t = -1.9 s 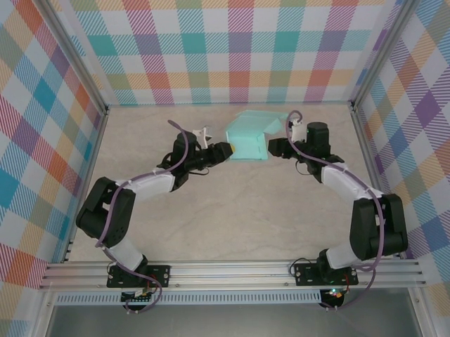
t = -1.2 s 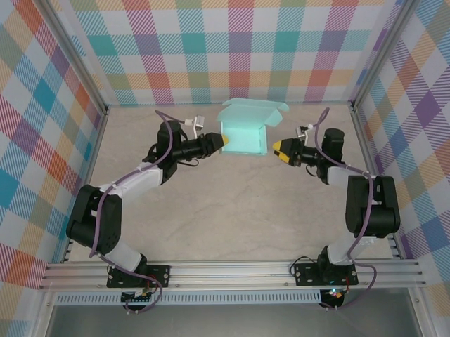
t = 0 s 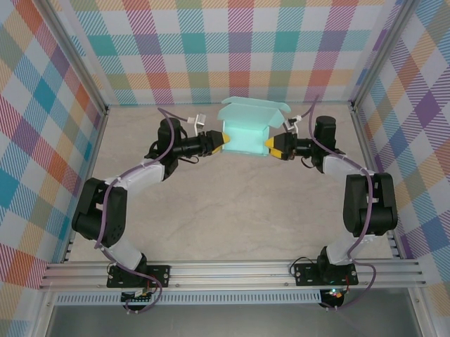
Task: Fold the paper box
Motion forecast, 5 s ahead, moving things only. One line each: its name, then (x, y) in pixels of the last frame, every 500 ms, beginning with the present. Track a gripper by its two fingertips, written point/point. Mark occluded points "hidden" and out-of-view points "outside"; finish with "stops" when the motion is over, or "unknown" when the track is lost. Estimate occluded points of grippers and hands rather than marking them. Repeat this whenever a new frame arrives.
robot's right gripper: (266, 144)/(265, 149) (265, 144)/(264, 149) (264, 142)/(263, 146) (260, 146)/(260, 150) (255, 149)/(257, 153) (260, 141)/(261, 148) (268, 133)/(269, 139) (268, 134)/(268, 139) (266, 139)/(267, 142) (263, 142)/(265, 145) (262, 137)/(266, 144)

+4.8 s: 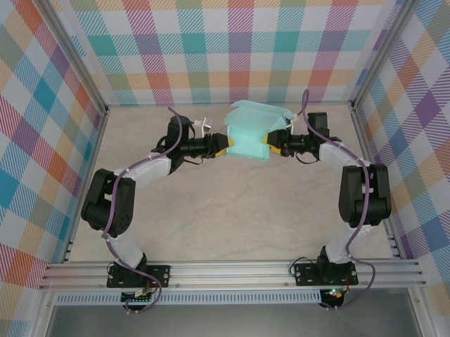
mint green paper box: (254, 129) (253, 123) (254, 120) (256, 121) (256, 122) (256, 127) (255, 133) (251, 146) (248, 148) (245, 151) (243, 153)
robot's left gripper: (231, 148)/(234, 144) (232, 142)/(234, 138) (233, 141)/(235, 136) (236, 143)/(238, 138) (235, 144)/(238, 139) (235, 146)/(238, 142) (235, 151)/(239, 148) (230, 162)/(234, 158) (222, 170)/(232, 161) (201, 152)/(214, 148) (207, 141)/(221, 144)
robot's right gripper: (261, 141)/(265, 146) (265, 132)/(267, 140) (266, 131)/(267, 139) (266, 132)/(266, 139) (264, 135)/(264, 141) (263, 138)/(264, 143) (259, 142)/(263, 150) (262, 156)/(271, 164) (270, 159)/(280, 163) (271, 143)/(282, 142) (265, 135)/(275, 138)

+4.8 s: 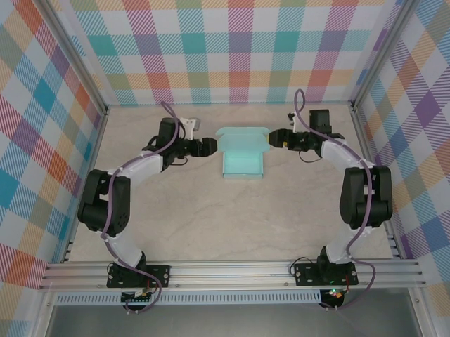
mint green paper box: (243, 152) (243, 154) (242, 156) (239, 157) (238, 156) (238, 156) (235, 160) (233, 163) (234, 163) (238, 154) (239, 150)
robot's left gripper: (203, 144)/(217, 145) (215, 139)/(224, 141) (220, 143)/(226, 145) (220, 146)/(223, 147) (220, 146)/(221, 147) (219, 150)/(220, 151) (215, 157)/(216, 157) (214, 156)/(214, 156) (215, 156)/(215, 156) (218, 151)/(218, 151) (214, 138)/(224, 142)
robot's right gripper: (267, 139)/(277, 141) (262, 136)/(271, 138) (256, 141)/(263, 144) (254, 145)/(261, 148) (256, 148)/(261, 150) (253, 151)/(256, 153) (248, 160)/(252, 161) (246, 161)/(249, 161) (245, 157)/(253, 160) (264, 145)/(274, 153) (287, 118)/(293, 135)

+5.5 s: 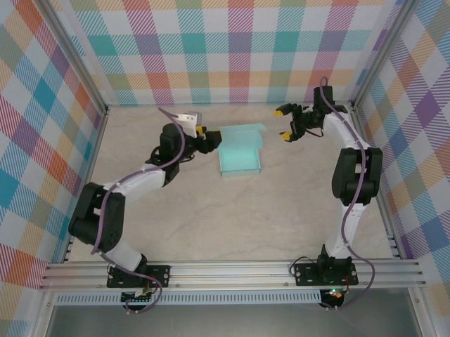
mint green paper box: (240, 150) (240, 150) (237, 149) (234, 152) (233, 155) (234, 155) (236, 156) (238, 159) (241, 162) stops
robot's left gripper: (206, 128)/(219, 131) (190, 138)/(202, 134) (201, 143)/(208, 133) (209, 144)/(212, 137) (209, 150)/(211, 146) (213, 150)/(215, 146) (216, 152)/(218, 148) (219, 156)/(221, 152) (219, 161)/(222, 158) (219, 162)/(222, 159) (207, 164)/(212, 159)
robot's right gripper: (274, 116)/(279, 134) (260, 125)/(265, 143) (254, 127)/(259, 143) (248, 131)/(252, 145) (248, 140)/(252, 152) (247, 143)/(250, 153) (247, 144)/(251, 154) (248, 145)/(253, 155) (250, 149)/(256, 157) (252, 154)/(260, 162) (254, 156)/(263, 163)

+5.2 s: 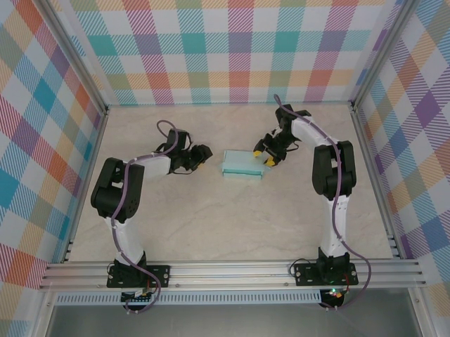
mint green paper box: (243, 164) (243, 164) (245, 166) (247, 169) (244, 168) (241, 166) (240, 166) (231, 162) (222, 158) stops
robot's left gripper: (204, 161)/(211, 155) (213, 155)/(224, 150) (214, 167)/(226, 166) (214, 167)/(226, 166) (215, 167)/(228, 165) (216, 169)/(223, 168) (218, 166)/(222, 165) (217, 166)/(219, 165) (210, 173)/(213, 172) (211, 175)/(214, 173) (214, 172)/(217, 170)
robot's right gripper: (255, 156)/(264, 163) (260, 154)/(271, 160) (263, 166)/(271, 170) (262, 168)/(268, 170) (259, 165)/(263, 166) (257, 164)/(261, 165) (262, 165)/(269, 166) (265, 157)/(274, 155) (260, 157)/(272, 148) (249, 143)/(258, 140) (226, 161)/(232, 159)

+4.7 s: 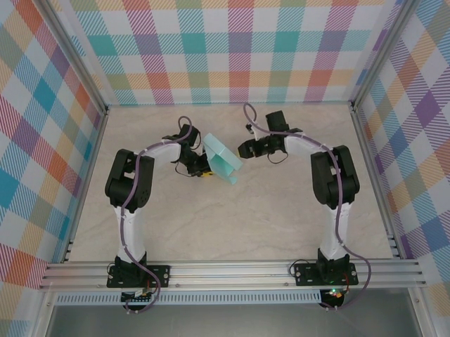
mint green paper box: (221, 157) (218, 156) (215, 162) (216, 165) (218, 169) (233, 175) (249, 184) (251, 186) (250, 187) (249, 186) (247, 183)
robot's left gripper: (212, 174)/(215, 173) (212, 172)/(215, 170) (203, 175)/(208, 173) (202, 171)/(208, 170) (198, 161)/(207, 160) (200, 160)/(208, 159) (205, 158)/(214, 156) (225, 176)/(234, 175) (225, 183)/(231, 183) stops
robot's right gripper: (238, 153)/(245, 151) (224, 162)/(231, 161) (220, 171)/(228, 170) (221, 183)/(231, 181) (231, 175)/(242, 167) (251, 168)/(257, 149) (266, 166)/(273, 145) (282, 170)/(294, 178) (270, 182)/(277, 191) (268, 181)/(275, 189) (268, 176)/(276, 186)

